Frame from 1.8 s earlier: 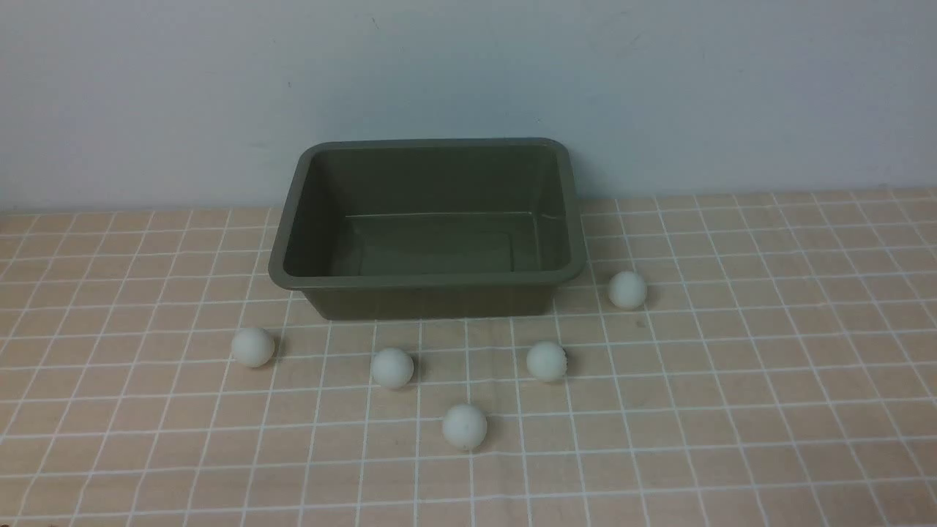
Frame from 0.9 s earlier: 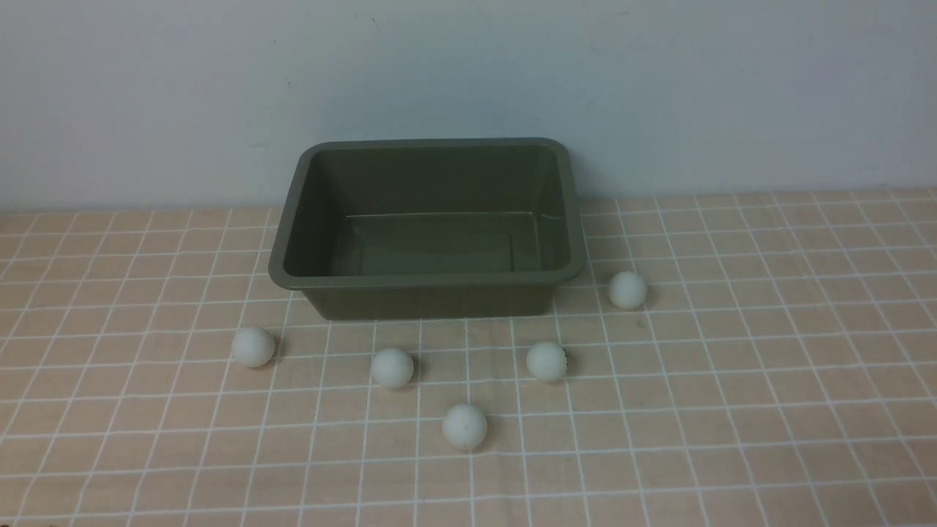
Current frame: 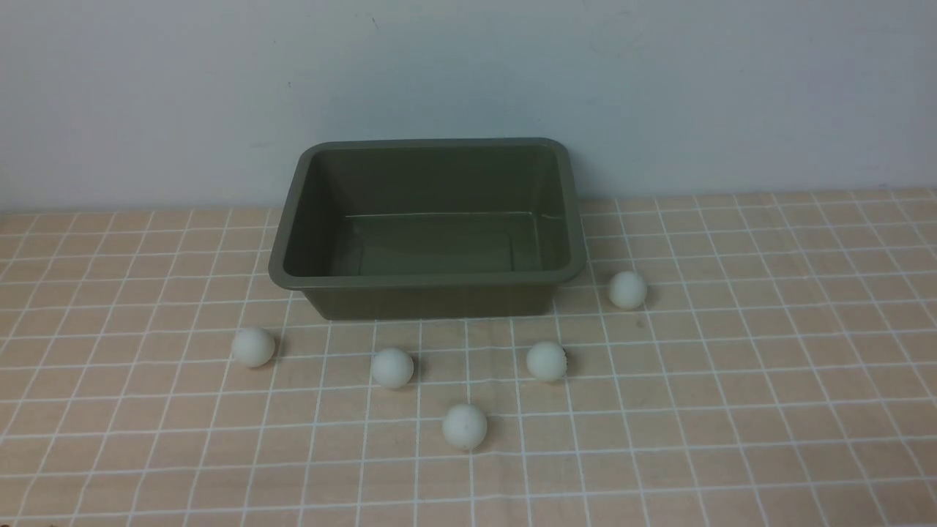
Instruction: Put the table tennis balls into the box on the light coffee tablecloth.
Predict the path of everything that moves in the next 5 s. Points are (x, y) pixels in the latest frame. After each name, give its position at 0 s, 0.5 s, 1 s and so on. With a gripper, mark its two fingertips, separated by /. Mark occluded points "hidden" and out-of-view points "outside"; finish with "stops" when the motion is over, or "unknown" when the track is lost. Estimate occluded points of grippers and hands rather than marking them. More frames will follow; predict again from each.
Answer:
robot's left gripper: outside outside outside outside (39, 526)/(67, 524) (35, 491)/(58, 486) (52, 496)/(79, 486) (4, 410)/(57, 408) (76, 322)/(128, 336) (163, 299)/(201, 312) (210, 305)/(246, 325)

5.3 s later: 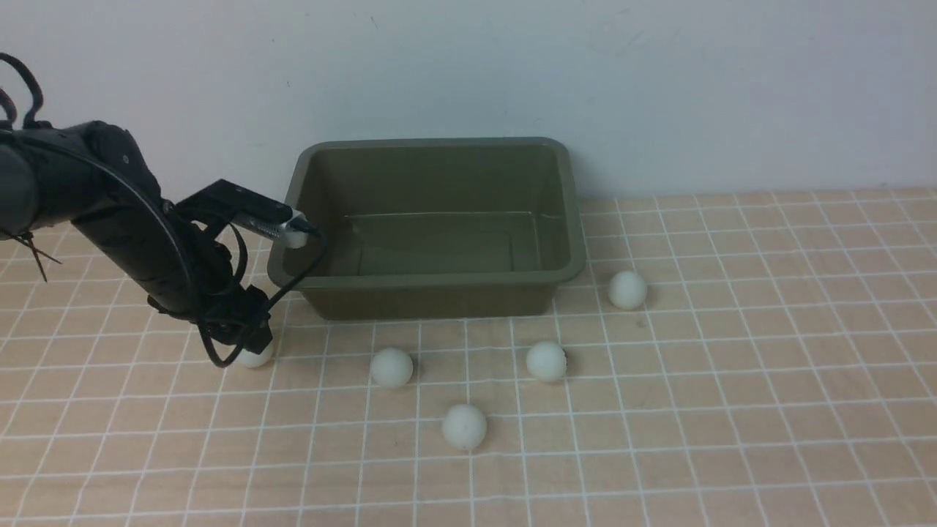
white table tennis ball: (253, 347) hidden hidden (340, 287) (384, 287) (427, 285) (466, 284) (482, 284) hidden hidden (459, 284)
white table tennis ball: (392, 367) (392, 367) (392, 367) (392, 367) (392, 367) (392, 367) hidden hidden (392, 367) hidden (415, 268)
robot's left gripper: (226, 323)/(261, 341) (237, 318)/(260, 331) (315, 184)/(336, 200) (298, 114)/(343, 141) (293, 82)/(324, 87) (329, 407)/(353, 416) (385, 349)/(428, 370) (391, 343)/(433, 362) (388, 351)/(426, 367) (392, 370)/(416, 383) (396, 218)/(422, 230)

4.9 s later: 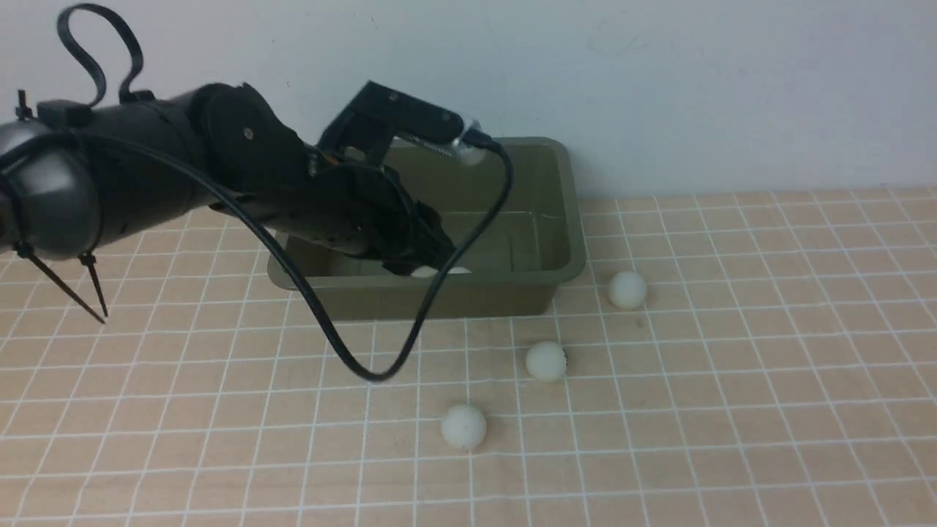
white table tennis ball: (425, 266) (379, 277) (395, 263) (421, 249) (446, 241) (471, 244) (492, 249) stops
white table tennis ball: (464, 426) (464, 426) (464, 426) (464, 426) (464, 426) hidden hidden hidden (394, 240) (404, 261) (414, 283)
robot's left gripper: (416, 237)/(442, 250) (368, 198)/(407, 216) (374, 231)/(389, 236) (449, 451)/(455, 455) (467, 369)/(507, 407) (439, 400)/(477, 422) (444, 390)/(469, 405) (454, 217)/(482, 233) (374, 179)/(408, 202) (284, 104)/(326, 125) (261, 176)/(286, 194)
robot's right gripper: outside outside outside outside outside outside outside outside outside outside (845, 358)/(900, 315)

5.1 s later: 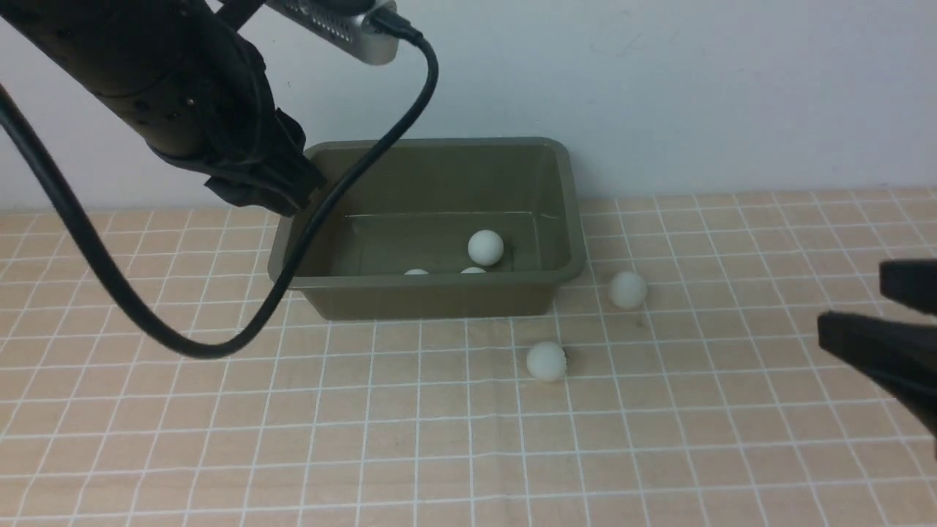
white table tennis ball: (473, 284) (473, 284) (473, 284) (473, 284) (473, 284) (473, 284) (450, 285) (426, 285) (420, 285) (415, 285) (411, 285)
white table tennis ball: (416, 285) (404, 286) (392, 286) (380, 287) (388, 286) (398, 286) (391, 286) (384, 287) (380, 287) stops
white table tennis ball: (628, 290) (628, 290) (628, 290) (628, 290) (589, 239) (547, 185) (537, 218) (529, 257) (528, 251) (526, 242) (525, 236)
robot's left gripper: (267, 180)/(292, 198) (287, 159)/(312, 178) (293, 160)/(318, 180) stops
robot's right gripper: (832, 327)/(884, 285) (745, 217)/(776, 193) (653, 253)/(682, 230) (627, 293)/(655, 273) (623, 293)/(644, 276) (545, 196)/(565, 180) (492, 206)/(521, 176) (704, 55)/(749, 38) outside (679, 240)/(723, 225) (575, 351)/(617, 328)

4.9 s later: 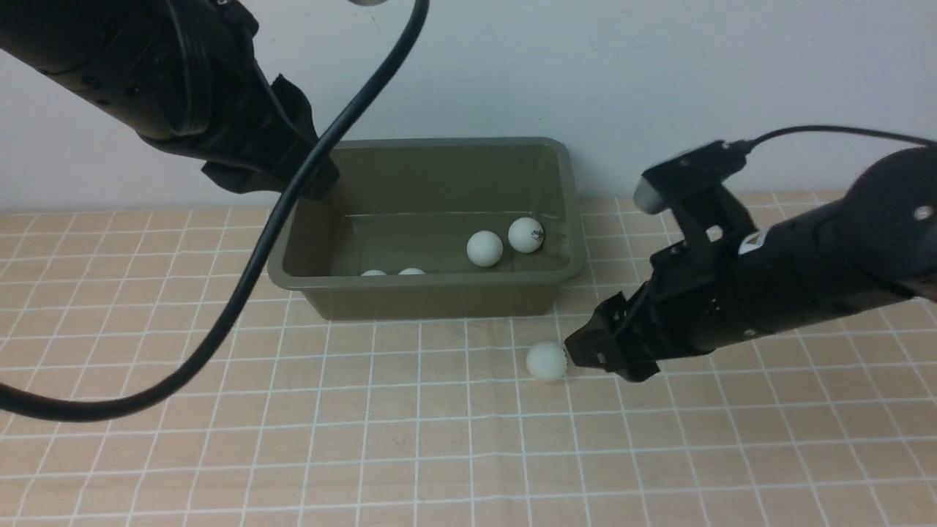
white table tennis ball: (546, 362) (546, 362) hidden hidden hidden (474, 217) (480, 278) hidden hidden hidden (452, 285)
robot's left gripper: (295, 162)/(320, 180) (295, 161)/(320, 180) (295, 161)/(320, 180) (295, 161)/(320, 180) (295, 161)/(320, 180) (295, 161)/(320, 180) (295, 161)/(320, 180) (297, 156)/(322, 175) (303, 140)/(328, 158) stops
robot's right gripper: (579, 347)/(620, 323) (554, 362)/(597, 341) (529, 354)/(572, 338) (545, 362)/(573, 348) (593, 256)/(622, 242) (459, 226)/(481, 212) (498, 183)/(536, 158) outside outside outside outside

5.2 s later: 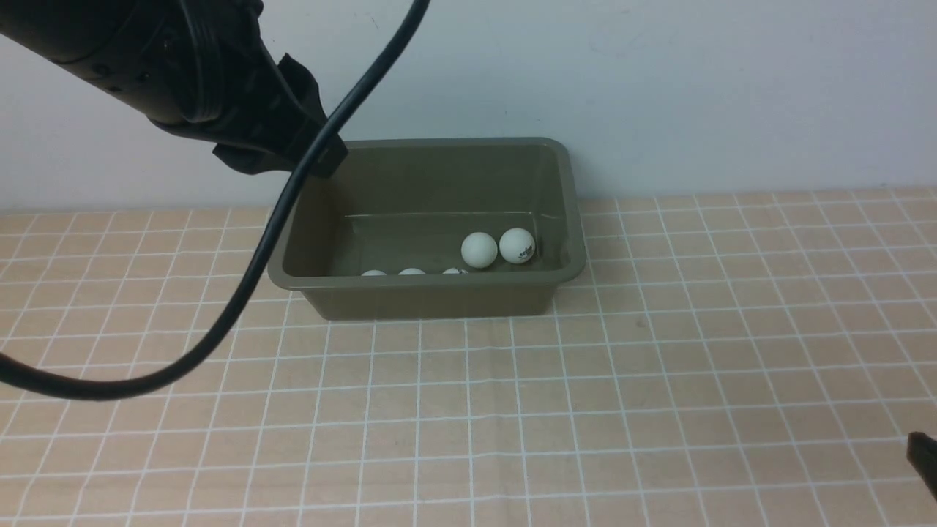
robot's left gripper: (303, 138)/(329, 156) (309, 119)/(335, 137) (374, 123)/(401, 135) (374, 120)/(401, 133) (167, 146)/(197, 156) (8, 355)/(46, 359) (7, 454)/(49, 464) (12, 478)/(54, 488) outside outside outside
robot's right gripper: (931, 444)/outside (913, 500)/outside outside stops

